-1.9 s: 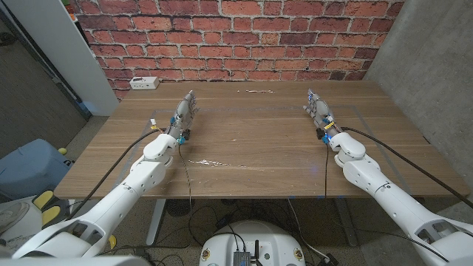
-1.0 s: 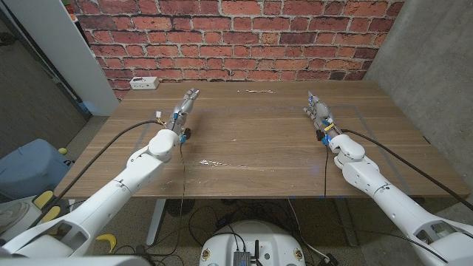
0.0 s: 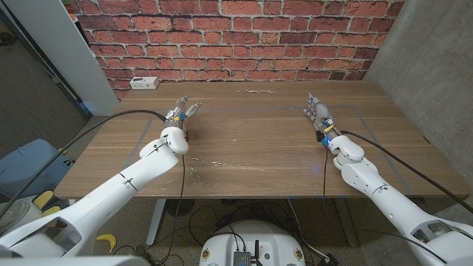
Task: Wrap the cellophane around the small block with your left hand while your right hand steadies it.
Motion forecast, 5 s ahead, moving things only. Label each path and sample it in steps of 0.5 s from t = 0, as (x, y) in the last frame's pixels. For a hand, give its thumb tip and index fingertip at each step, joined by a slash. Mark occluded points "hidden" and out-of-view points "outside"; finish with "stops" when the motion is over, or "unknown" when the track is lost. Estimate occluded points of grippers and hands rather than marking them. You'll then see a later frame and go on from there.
small white block: hidden hidden hidden hidden hidden hidden hidden hidden (198, 115) (208, 113) (219, 112)
left robot hand: (201, 103)/(188, 96) (198, 112)/(184, 102) (195, 120)/(180, 109) (193, 126)/(178, 115) (188, 128)/(175, 118) (184, 128)/(173, 117) (183, 122)/(175, 108) (191, 113)/(183, 100) (203, 105)/(193, 95) (212, 102)/(203, 93) (220, 100)/(212, 92)
right robot hand: (304, 110)/(310, 94) (303, 110)/(309, 94) (303, 110)/(309, 94) (302, 109)/(308, 93) (303, 109)/(308, 93) (304, 109)/(309, 93) (307, 109)/(312, 93) (312, 109)/(318, 93) (316, 109)/(321, 93) (318, 110)/(323, 94) (320, 112)/(324, 95)

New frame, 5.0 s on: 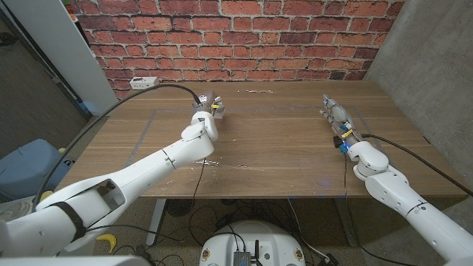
small white block: (219, 112) (226, 114) (233, 118) (240, 121) hidden hidden hidden (244, 124) stops
left robot hand: (220, 100)/(212, 92) (228, 100)/(220, 94) (236, 103)/(227, 98) (243, 106)/(234, 102) (246, 109)/(235, 104) (248, 113)/(236, 106) (251, 113)/(238, 106) (251, 111)/(240, 99) (249, 117)/(239, 101) (247, 124)/(237, 107) (244, 131)/(234, 113)
right robot hand: (320, 112)/(324, 95) (323, 112)/(328, 96) (326, 115)/(330, 98) (329, 116)/(333, 100) (330, 117)/(335, 100) (332, 117)/(336, 101) (332, 117)/(338, 101) (332, 119)/(334, 103) (331, 122)/(329, 107) (325, 125)/(322, 112) (316, 129)/(316, 118)

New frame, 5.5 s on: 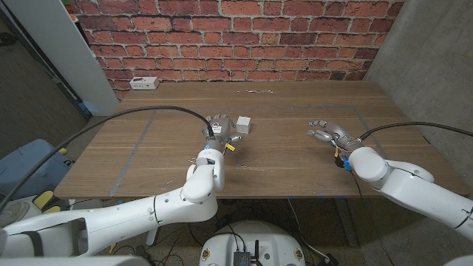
left robot hand: (241, 137)/(231, 120) (237, 145)/(230, 128) (237, 150)/(230, 136) (243, 153)/(231, 139) (247, 156)/(220, 140) (245, 159)/(208, 142) (240, 163)/(197, 145) (235, 167)/(186, 149) (231, 168)/(187, 146) (231, 166)/(191, 146) (229, 159)/(198, 145)
right robot hand: (307, 132)/(310, 123) (304, 139)/(306, 127) (303, 146)/(306, 133) (303, 151)/(304, 136) (303, 160)/(303, 140) (302, 165)/(301, 143) (300, 166)/(300, 144) (299, 167)/(298, 145) (299, 164)/(297, 142) (298, 161)/(297, 140) (298, 160)/(296, 140)

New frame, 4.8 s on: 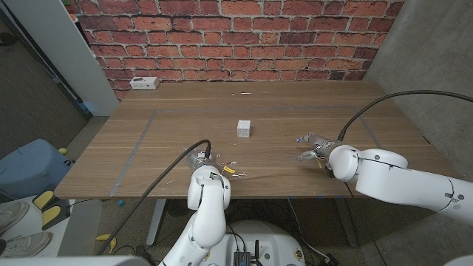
left robot hand: (236, 163)/(195, 147) (219, 154)/(202, 143) (227, 158)/(198, 146) (234, 161)/(192, 149) (233, 166)/(186, 150) (226, 168)/(187, 149) (215, 164)/(186, 147) (212, 155)/(187, 140) (211, 148)/(186, 132) (211, 145)/(184, 126) (210, 141)/(183, 120)
right robot hand: (298, 160)/(296, 140) (297, 160)/(295, 140) (294, 156)/(294, 138) (292, 154)/(293, 135) (290, 153)/(292, 134) (289, 153)/(291, 133) (287, 153)/(291, 136) (293, 151)/(291, 134) (302, 143)/(293, 122) (308, 142)/(301, 120) (311, 141)/(306, 120)

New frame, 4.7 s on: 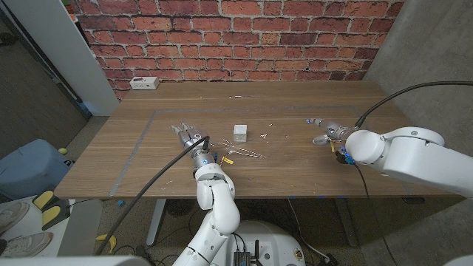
clear cellophane sheet: (241, 129) (241, 127) (241, 125) (242, 124) (242, 123) (242, 122) stops
left robot hand: (211, 144)/(183, 123) (210, 139)/(183, 118) (210, 135)/(183, 113) (210, 130)/(183, 109) (211, 126)/(184, 106) (212, 123)/(186, 104) (215, 118)/(189, 99) (216, 116)/(189, 98) (217, 114)/(190, 98) (218, 113)/(191, 98) (220, 110)/(193, 97)
right robot hand: (313, 142)/(307, 120) (309, 141)/(305, 119) (305, 140)/(304, 118) (300, 137)/(301, 116) (293, 126)/(292, 108) (289, 119)/(289, 108) (288, 126)/(282, 120) (283, 134)/(272, 128) (271, 133)/(258, 124) (259, 131)/(245, 120) (249, 129)/(239, 117)

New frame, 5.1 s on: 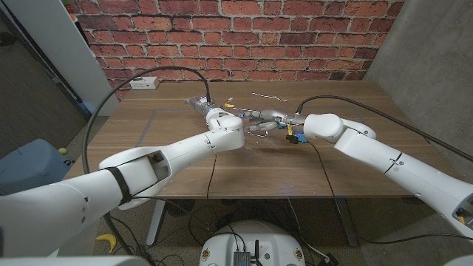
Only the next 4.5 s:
left robot hand: (220, 109)/(193, 97) (222, 104)/(198, 92) (222, 103)/(203, 87) (222, 102)/(208, 81) (226, 116)/(212, 93) (220, 123)/(208, 101) (218, 128)/(204, 109) (216, 131)/(198, 113) (213, 129)/(195, 111) (219, 114)/(204, 90)
right robot hand: (247, 129)/(238, 116) (245, 130)/(238, 118) (246, 132)/(242, 120) (246, 134)/(247, 123) stops

